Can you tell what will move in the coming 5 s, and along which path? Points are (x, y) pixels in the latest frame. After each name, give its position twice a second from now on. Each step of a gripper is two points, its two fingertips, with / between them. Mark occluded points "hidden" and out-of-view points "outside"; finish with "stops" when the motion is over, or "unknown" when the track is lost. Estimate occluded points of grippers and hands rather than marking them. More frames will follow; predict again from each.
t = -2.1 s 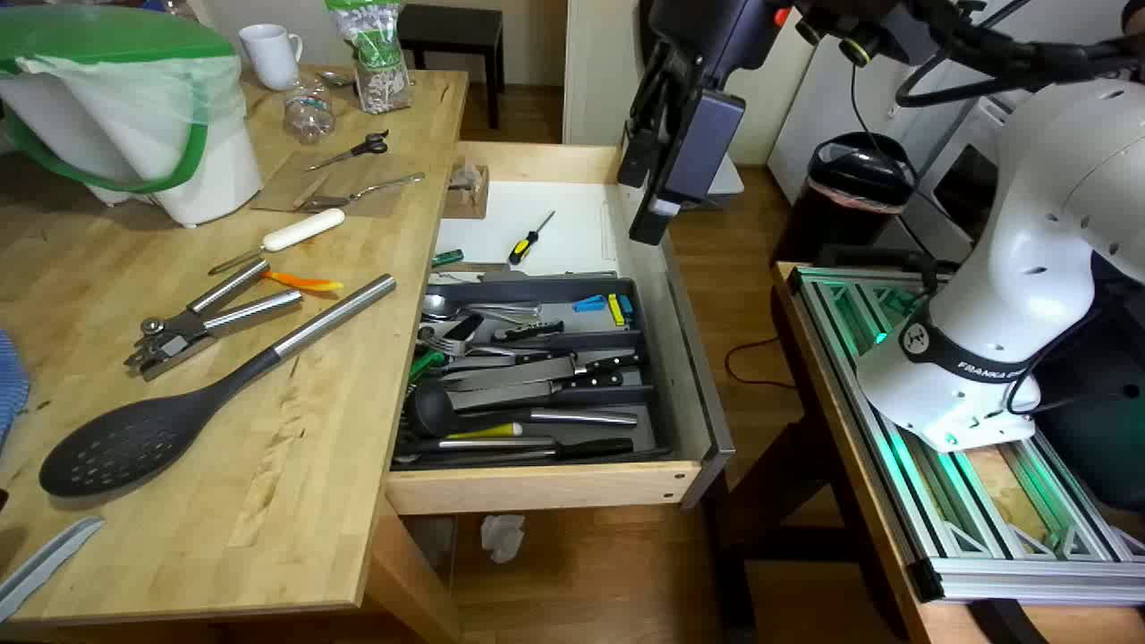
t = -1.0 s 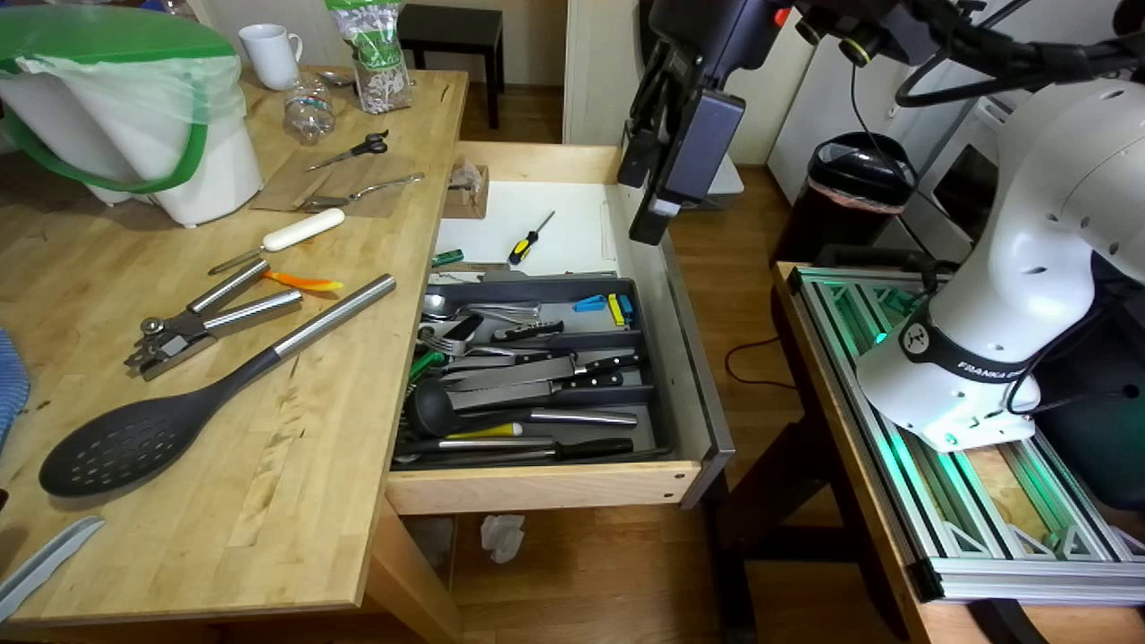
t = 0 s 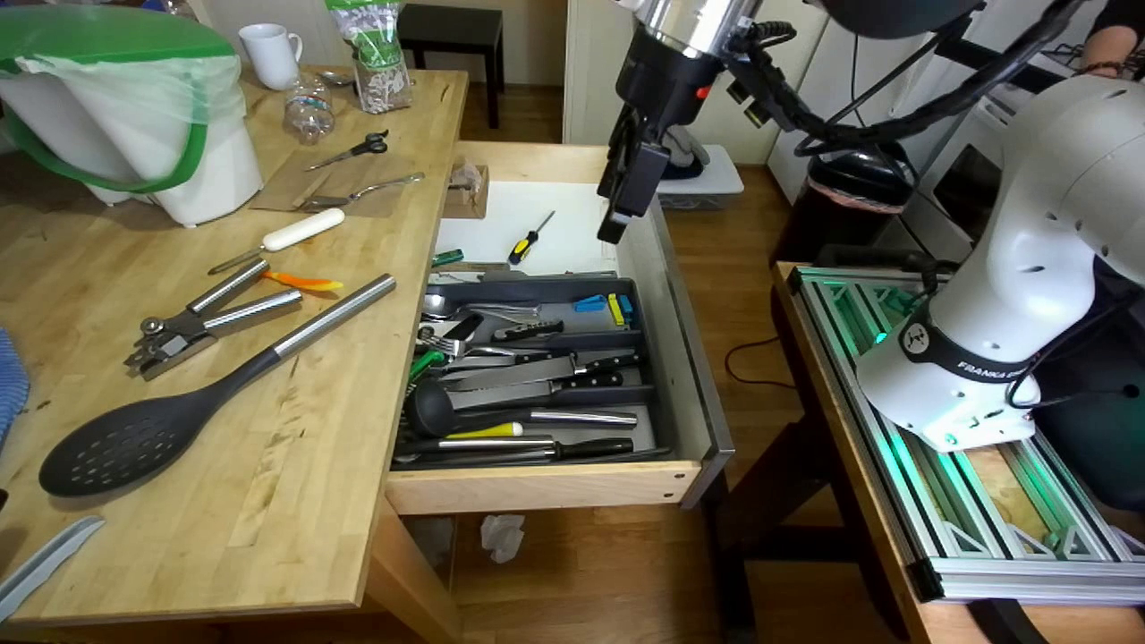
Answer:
gripper: (605, 198)/(608, 240) (568, 199)/(561, 241) (562, 201)/(554, 244) (552, 206)/(543, 248) (539, 215)/(534, 256) (525, 218)/(522, 256) (491, 244)/(488, 281) (499, 266)/(497, 302) (490, 272)/(488, 308) (484, 277)/(482, 311) (477, 294)/(476, 315)

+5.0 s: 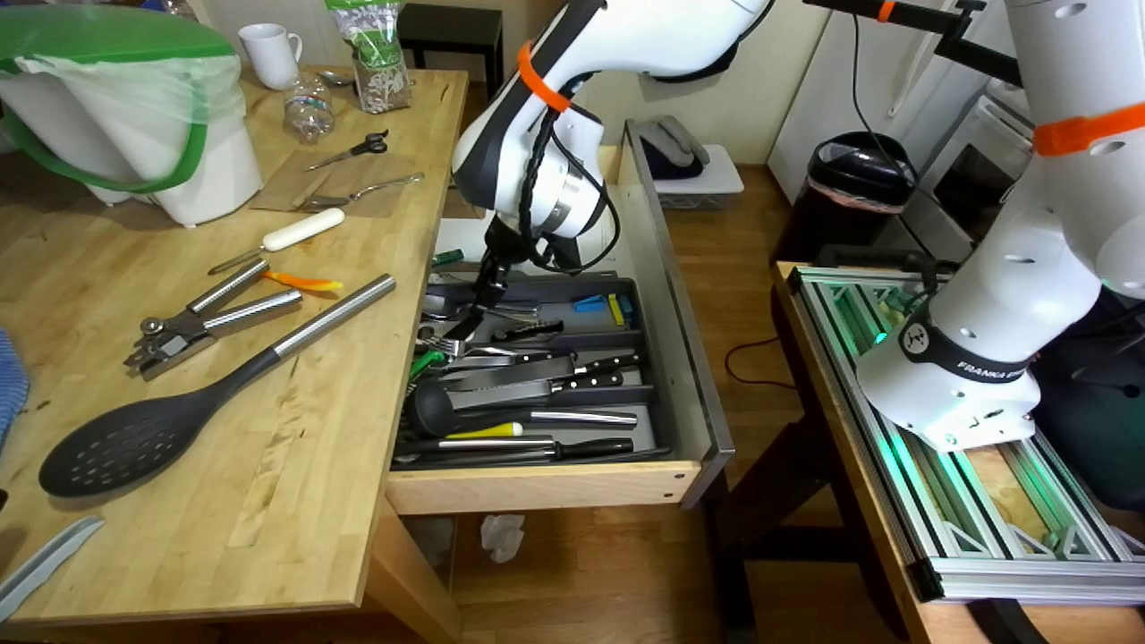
metal spoon: (478, 311) (478, 311) (478, 311) (478, 311) (478, 311) (478, 310) (482, 303) (493, 287) (490, 306) (486, 326) (485, 343)
gripper: (477, 294)/(476, 315) (480, 303)/(480, 323) (477, 306)/(477, 321) (477, 307)/(476, 316) (477, 307)/(477, 314) (478, 308)/(478, 312) (489, 300)/(489, 304) (500, 286)/(500, 289) (491, 297)/(491, 301) (488, 326)/(488, 330) (498, 342)/(500, 346)

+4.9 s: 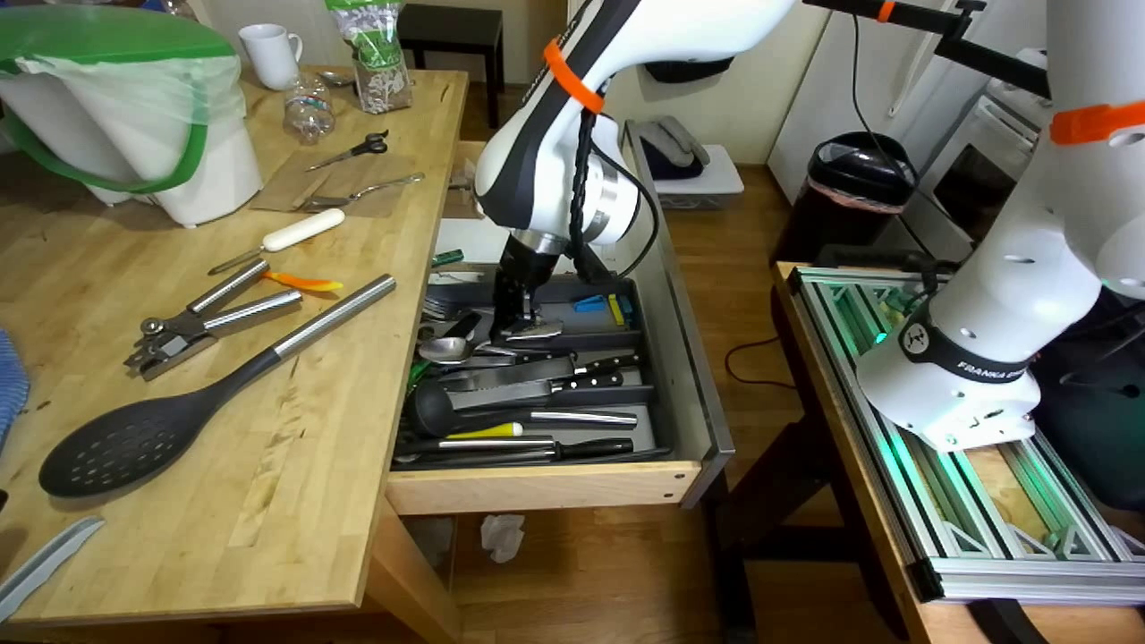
gripper: (495, 339)/(497, 343) (502, 345)/(504, 349) (502, 346)/(504, 350) (503, 346)/(506, 351) (494, 315)/(505, 341) (504, 286)/(504, 317) (501, 297)/(497, 315) (502, 297)/(498, 317) (495, 308)/(494, 311) stops

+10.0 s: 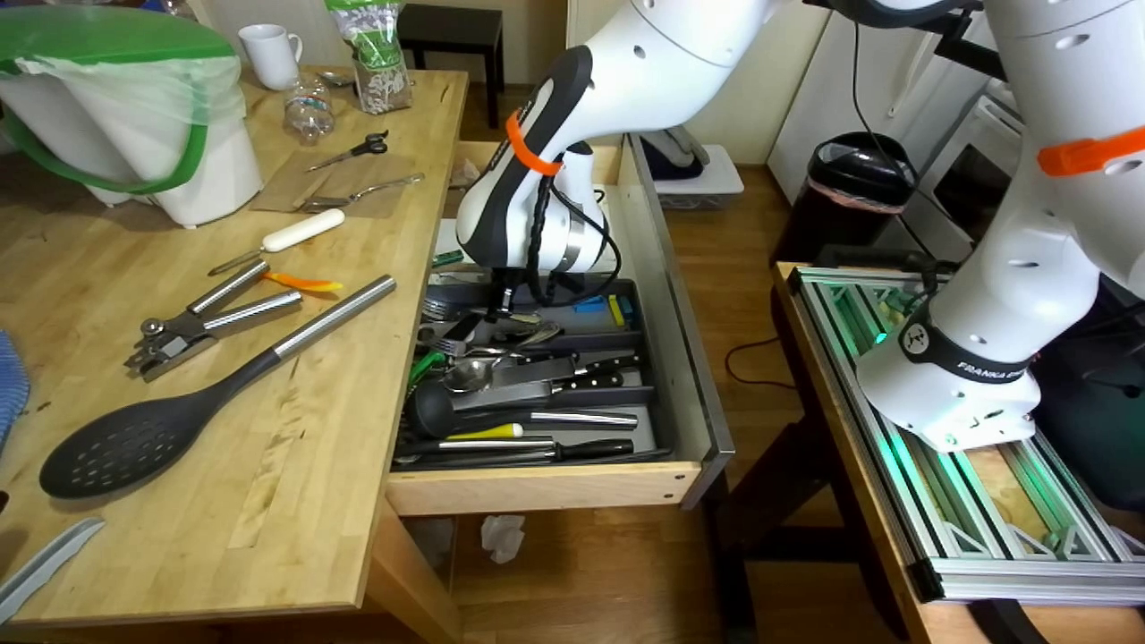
metal fork: (481, 313) (481, 313) (485, 320) (486, 349) stops

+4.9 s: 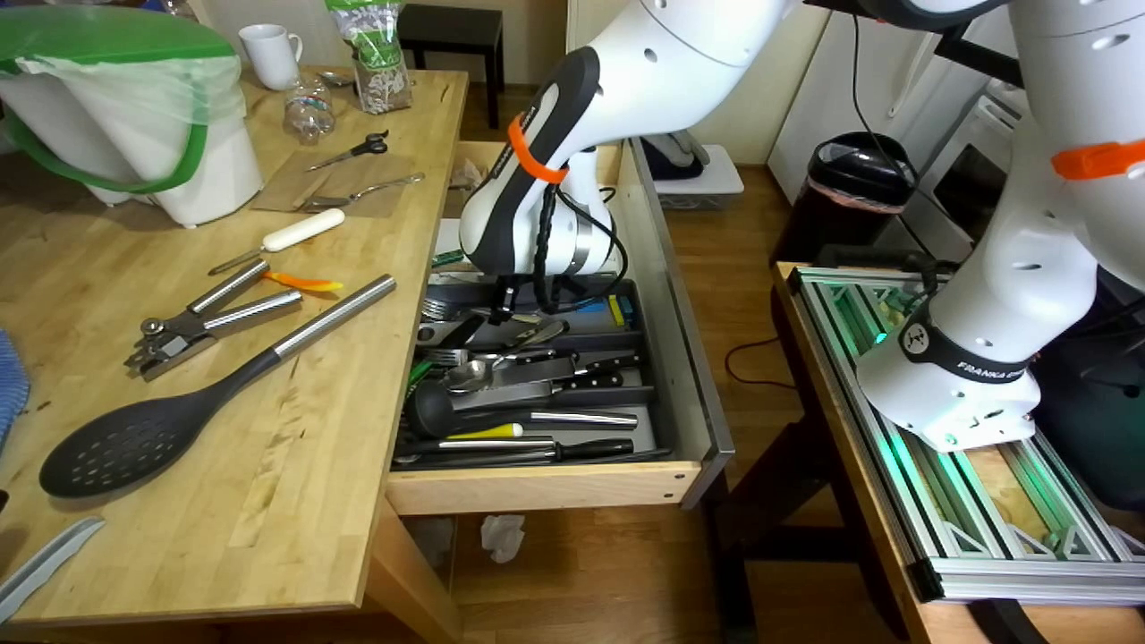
metal fork: (480, 313) (480, 314) (480, 315) (480, 315) (480, 315) (480, 315) (480, 316) (480, 317) (482, 305) (489, 289) (493, 275)
gripper: (495, 310)/(493, 324) (495, 311)/(493, 326) (491, 313)/(490, 327) (492, 312)/(490, 329) (493, 312)/(491, 328) (498, 312)/(495, 328) (498, 317)/(497, 327) (499, 319)/(498, 326) (504, 302)/(503, 308) (505, 276)/(504, 283) (507, 264)/(506, 271)

